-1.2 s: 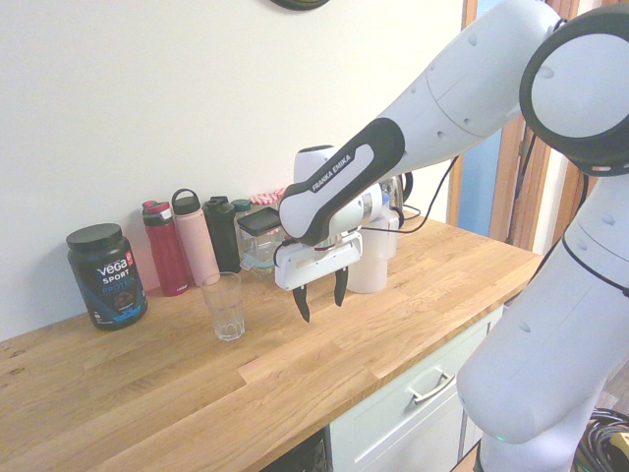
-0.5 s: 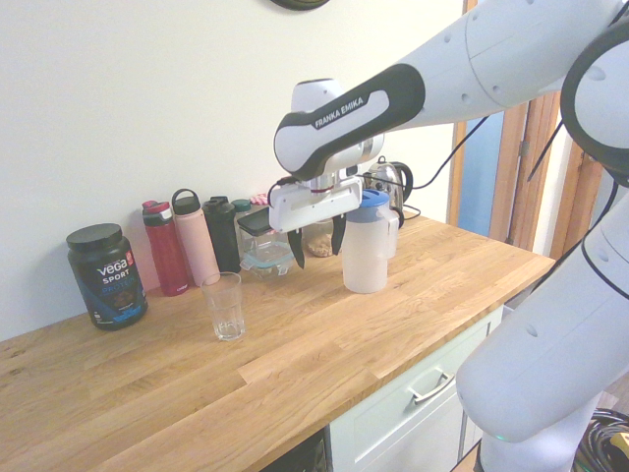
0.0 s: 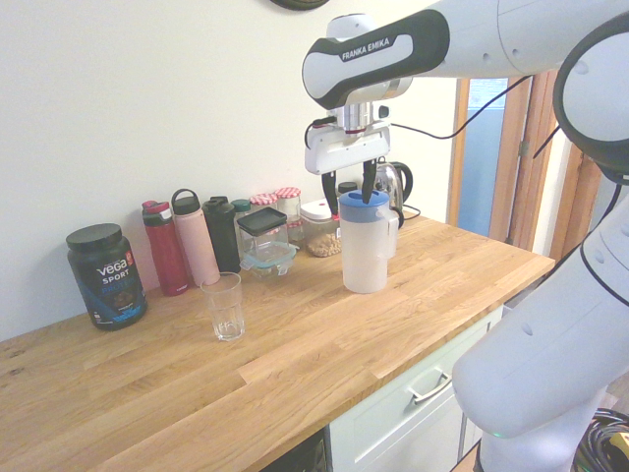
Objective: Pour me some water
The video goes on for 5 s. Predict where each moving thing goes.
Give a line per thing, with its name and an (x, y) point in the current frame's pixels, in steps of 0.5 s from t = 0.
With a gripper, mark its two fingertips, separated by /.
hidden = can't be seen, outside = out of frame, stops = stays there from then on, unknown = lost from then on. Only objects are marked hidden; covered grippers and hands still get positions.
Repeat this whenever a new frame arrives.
translucent pitcher with blue lid: (366, 242) (366, 242) (366, 242) (366, 242) (365, 242) (365, 242) (365, 237) (339, 215) (314, 227) (289, 247) (279, 253)
white gripper with black fingers: (335, 214)/(366, 204) (362, 214)/(391, 205) (371, 225)/(398, 215) (371, 232)/(396, 221) (375, 235)/(392, 226) (379, 237)/(388, 231) (380, 231)/(387, 227) (360, 208)/(366, 205) (335, 213)/(341, 210) (310, 227)/(314, 223) (297, 230)/(301, 226)

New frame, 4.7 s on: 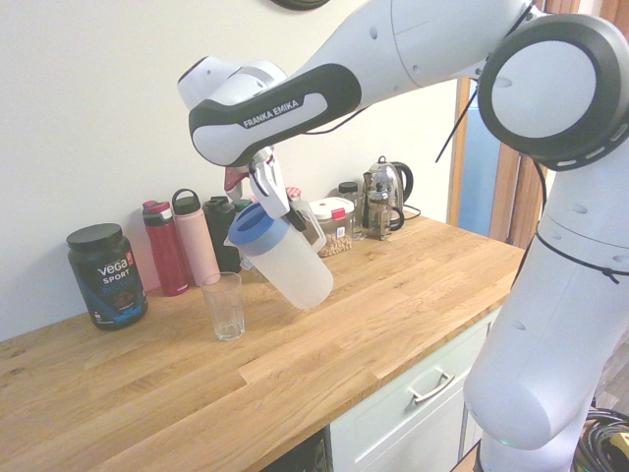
translucent pitcher with blue lid: (281, 254) (278, 253) (275, 253) (272, 253) (275, 251) (290, 227) (314, 213) (329, 226) (333, 236) (341, 239) (345, 241)
white gripper with black fingers: (302, 231)/(306, 227) (295, 229)/(299, 225) (288, 227)/(292, 222) (282, 225)/(286, 220) (283, 224)/(287, 219) (303, 204)/(306, 200) (332, 196)/(336, 191) (348, 214)/(353, 210) (350, 230)/(356, 226) (357, 234)/(363, 230) (361, 237)/(367, 233)

